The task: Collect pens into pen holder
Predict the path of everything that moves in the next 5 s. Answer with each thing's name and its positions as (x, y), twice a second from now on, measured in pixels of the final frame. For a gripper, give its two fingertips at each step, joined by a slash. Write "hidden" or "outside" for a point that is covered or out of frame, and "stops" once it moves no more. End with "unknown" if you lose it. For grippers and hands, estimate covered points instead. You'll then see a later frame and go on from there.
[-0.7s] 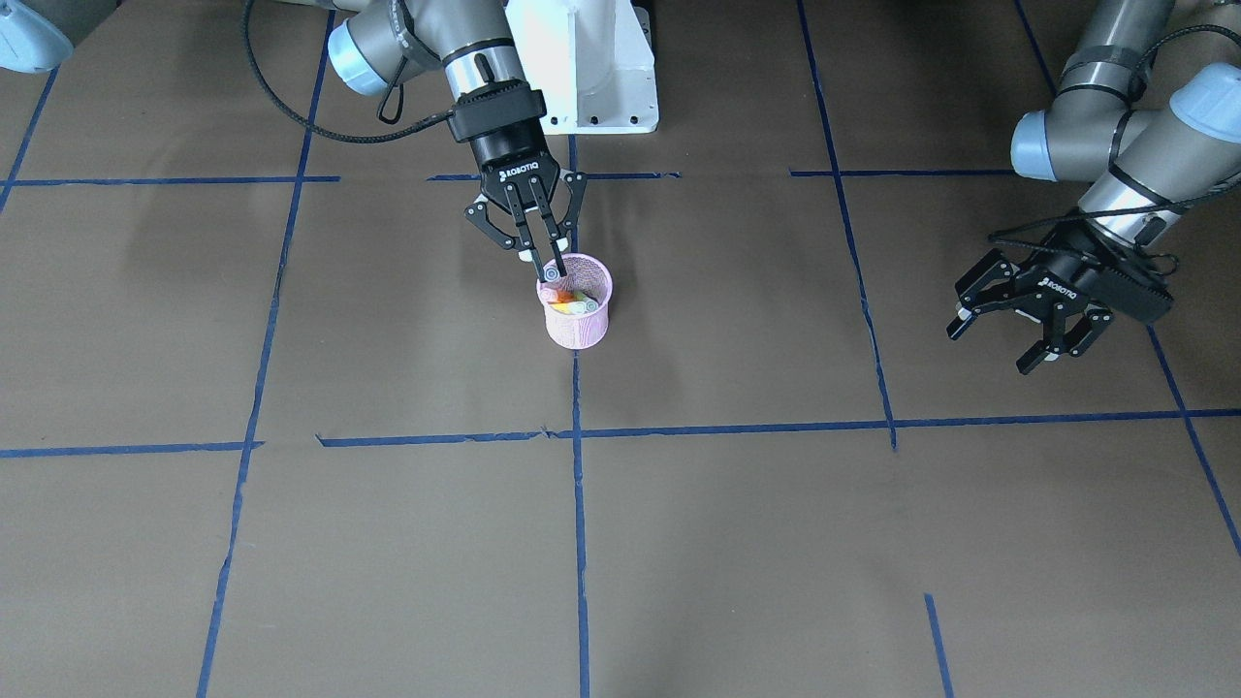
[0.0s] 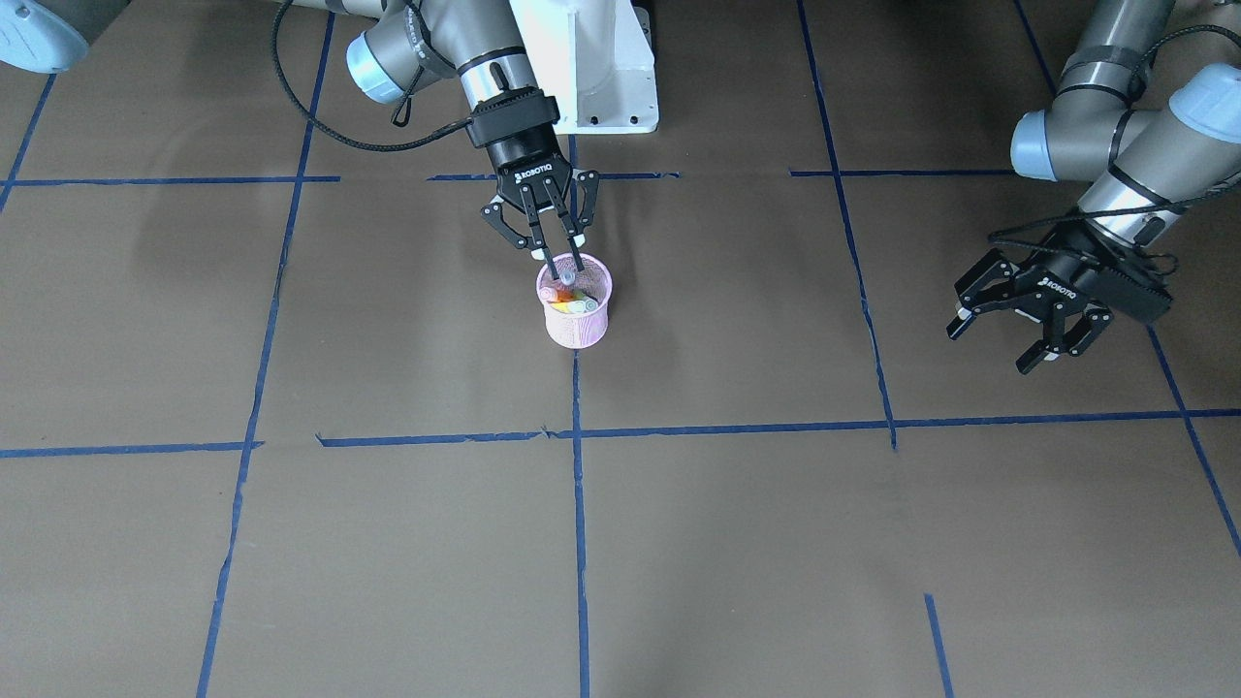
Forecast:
robot's left gripper: (1015, 370)/(951, 338) (1015, 370)/(951, 339) (1037, 371)/(972, 341) (1131, 372)/(1059, 343) (1239, 360)/(1162, 340) outside outside outside outside outside outside
robot's right gripper: (582, 273)/(561, 280) (617, 221)/(545, 252) (564, 203)/(491, 242) (382, 275)/(303, 307) (126, 309)/(29, 334) outside outside outside outside outside outside

